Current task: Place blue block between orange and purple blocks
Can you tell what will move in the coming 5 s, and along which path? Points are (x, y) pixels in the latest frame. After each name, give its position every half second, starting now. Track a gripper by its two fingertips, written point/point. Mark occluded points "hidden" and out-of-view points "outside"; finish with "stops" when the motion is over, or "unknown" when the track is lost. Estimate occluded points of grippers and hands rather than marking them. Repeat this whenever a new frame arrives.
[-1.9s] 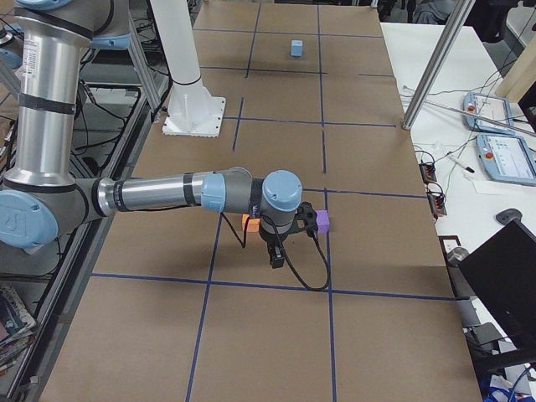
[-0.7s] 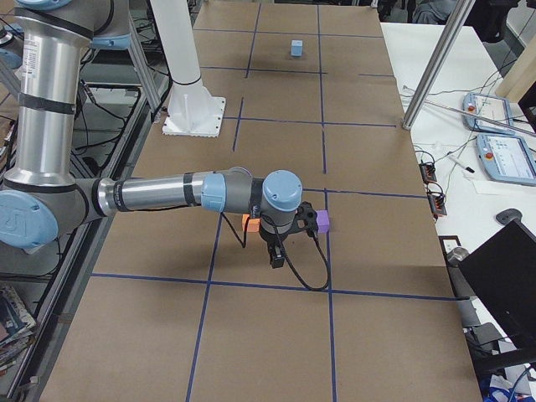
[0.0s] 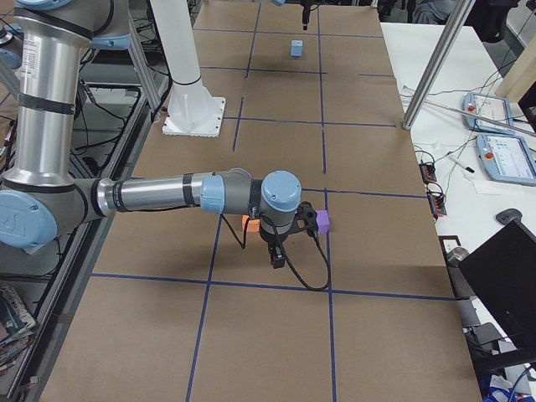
light blue block: (296, 49) (296, 49) (296, 49) (297, 54) (297, 68) (297, 81) (295, 95) (291, 109) (289, 115) (289, 115) hidden
left gripper: (279, 268)/(279, 263) (279, 268)/(279, 263) (278, 268)/(278, 263) (278, 269)/(278, 264) (277, 269)/(277, 264) (277, 270)/(277, 265) (277, 269)/(277, 264) (277, 269)/(277, 264) (278, 268)/(278, 263) (283, 251)/(283, 246) (291, 214)/(291, 209)
right gripper: (305, 30)/(305, 27) (302, 44)/(302, 39) (298, 51)/(298, 45) (297, 59)/(297, 53) (297, 73)/(297, 66) (297, 87)/(297, 80) (297, 101)/(297, 93) (295, 114)/(295, 107) (302, 103)/(302, 97) (309, 85)/(309, 81) outside

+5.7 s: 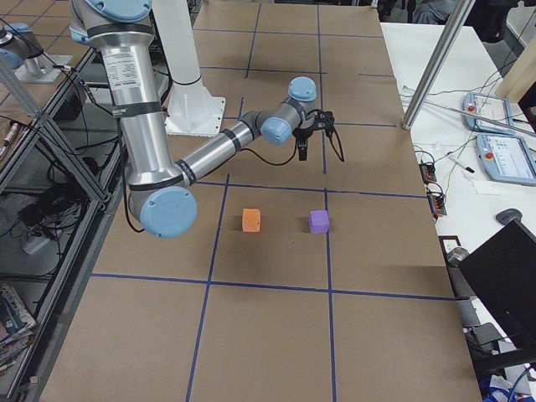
light blue block: hidden (289, 115) (289, 115) (289, 115) (289, 115) (290, 116) (300, 121) (303, 139) (297, 171) (291, 204) (289, 214)
left gripper: (303, 161)/(303, 157) (297, 132)/(297, 128) (293, 118)/(293, 113) (291, 116)/(291, 108) (290, 119)/(290, 110) (291, 123)/(291, 114) (301, 128)/(301, 119) (305, 146)/(304, 136) (299, 179)/(298, 169) (293, 212)/(292, 201) (291, 222)/(291, 211)

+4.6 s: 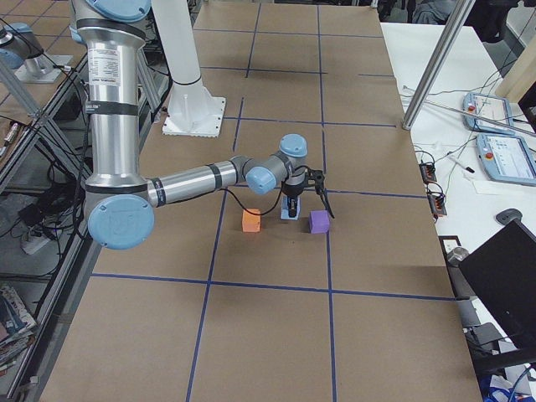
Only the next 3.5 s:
left gripper: (292, 217)/(291, 206) (291, 223)/(291, 212) (291, 236)/(291, 225) (291, 253)/(291, 245) (291, 270)/(291, 264) (286, 277)/(286, 272) (281, 280)/(281, 275) (277, 281)/(277, 276)

